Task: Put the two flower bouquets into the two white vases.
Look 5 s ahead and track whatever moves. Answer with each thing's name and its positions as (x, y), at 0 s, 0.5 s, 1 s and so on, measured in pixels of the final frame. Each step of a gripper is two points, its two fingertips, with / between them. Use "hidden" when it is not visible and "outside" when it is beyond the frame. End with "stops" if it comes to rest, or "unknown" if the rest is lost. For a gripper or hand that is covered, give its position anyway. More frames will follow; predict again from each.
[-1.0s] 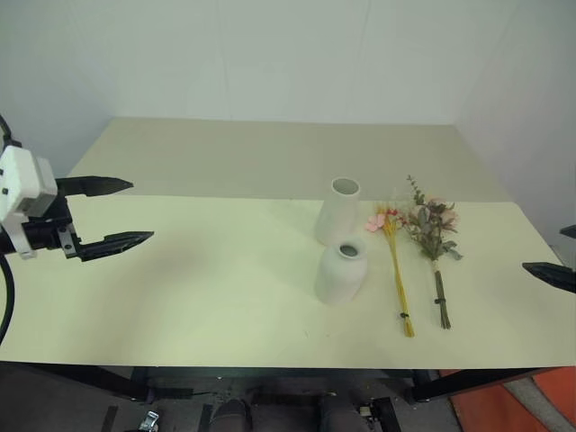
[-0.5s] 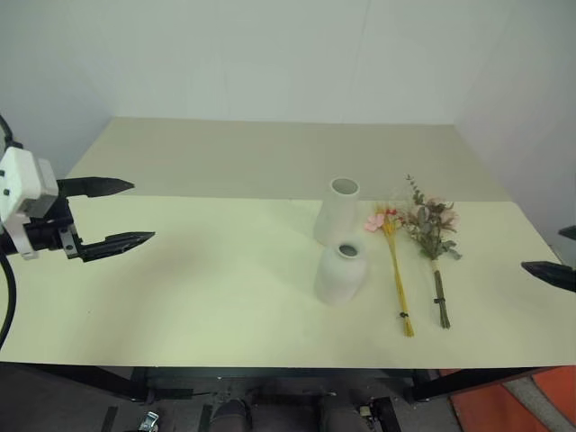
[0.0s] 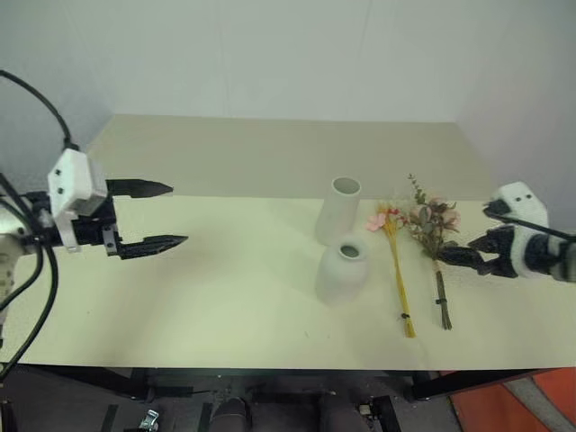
pink rose bouquet with green stems: (433, 239) (431, 238) (430, 239) (443, 54) (405, 47) (379, 61) (374, 78) (351, 108) (329, 126) stops
yellow wheat bouquet with pink and red flowers: (393, 255) (393, 255) (384, 261) stops
left gripper: (174, 189)/(188, 238) (184, 197)/(198, 245) (178, 200)/(193, 247) (177, 197)/(193, 245) (172, 199)/(190, 246) (169, 201)/(187, 247) (168, 201)/(187, 247) (169, 200)/(188, 246) (172, 197)/(191, 242) (176, 199)/(194, 244) (173, 205)/(191, 250)
right gripper: (436, 255)/(467, 244) (420, 261)/(441, 247) (430, 258)/(437, 253) (421, 79)/(428, 79) (383, 72)/(390, 72) (354, 97)/(360, 97) (346, 123)/(357, 121) (336, 166)/(368, 155) (371, 210)/(403, 196) (370, 267)/(394, 255) (379, 268)/(387, 263)

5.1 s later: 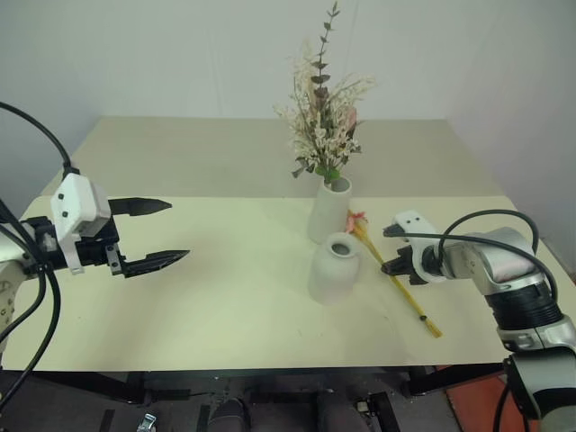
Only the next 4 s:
yellow wheat bouquet with pink and red flowers: (383, 264) (387, 216) (393, 157) (400, 97) (400, 101) (398, 203) (409, 207) (412, 208) (414, 208)
left gripper: (173, 206)/(190, 251) (171, 204)/(189, 249) (170, 203)/(188, 248) (169, 202)/(186, 247) (167, 200)/(185, 246) (167, 197)/(184, 244) (157, 197)/(176, 243) (141, 202)/(162, 249) (131, 205)/(153, 251)
right gripper: (381, 268)/(385, 265) (378, 230)/(383, 227) (376, 181)/(381, 179) (373, 133)/(379, 131) (365, 162)/(371, 160) (350, 225)/(383, 209) (472, 271)/(491, 227) (503, 264)/(523, 222) (508, 268)/(528, 227)

